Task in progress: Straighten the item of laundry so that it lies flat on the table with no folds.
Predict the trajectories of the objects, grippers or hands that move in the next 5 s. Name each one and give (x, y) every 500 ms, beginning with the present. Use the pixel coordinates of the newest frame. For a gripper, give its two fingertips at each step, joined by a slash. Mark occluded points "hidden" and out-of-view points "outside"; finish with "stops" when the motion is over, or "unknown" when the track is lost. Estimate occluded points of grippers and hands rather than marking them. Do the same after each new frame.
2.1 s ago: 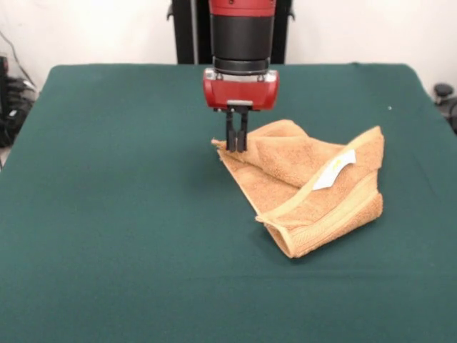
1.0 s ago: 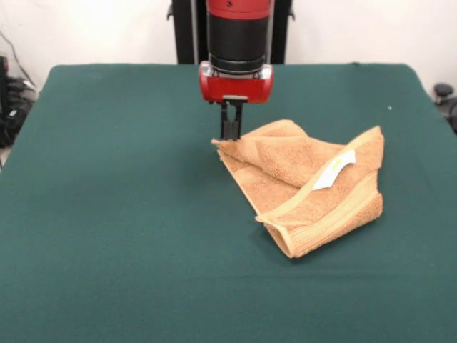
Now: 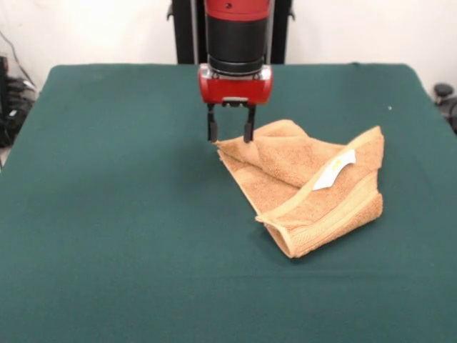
gripper: (246, 140)/(220, 139) (251, 142)/(225, 142) (247, 139)/(222, 139) (249, 137)/(225, 138) (256, 141)/(233, 143) (256, 141)/(233, 143) (245, 139)/(220, 139) (232, 134)/(206, 133) (233, 135)/(207, 135) (233, 136)/(208, 135) (239, 139)/(215, 139)

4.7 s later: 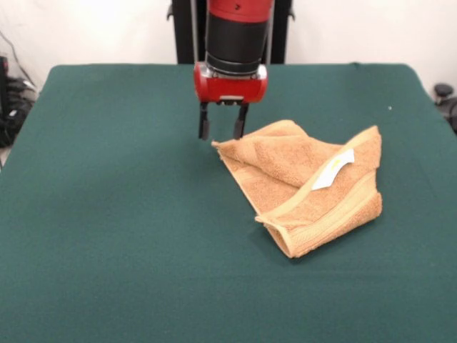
gripper: (235, 137)/(210, 137) (240, 140)/(216, 141) (240, 140)/(216, 141) (238, 141)/(214, 142) (239, 143)/(215, 144) (240, 144)/(217, 145) (226, 145)/(226, 145) (222, 147)/(222, 147) (221, 147)/(221, 147) (225, 126)/(225, 126) (239, 94)/(239, 94)

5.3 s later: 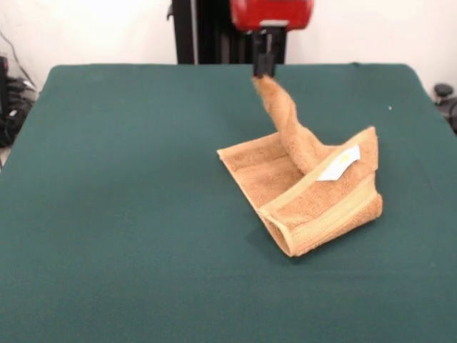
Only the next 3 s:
orange towel: (308, 177) (316, 149) (322, 112) (326, 95) (319, 106) (317, 114) (317, 118)
gripper: (273, 72)/(273, 72) (333, 32)/(333, 32) outside outside (326, 4)/(326, 4) (328, 41)/(328, 41) (295, 83)/(295, 83)

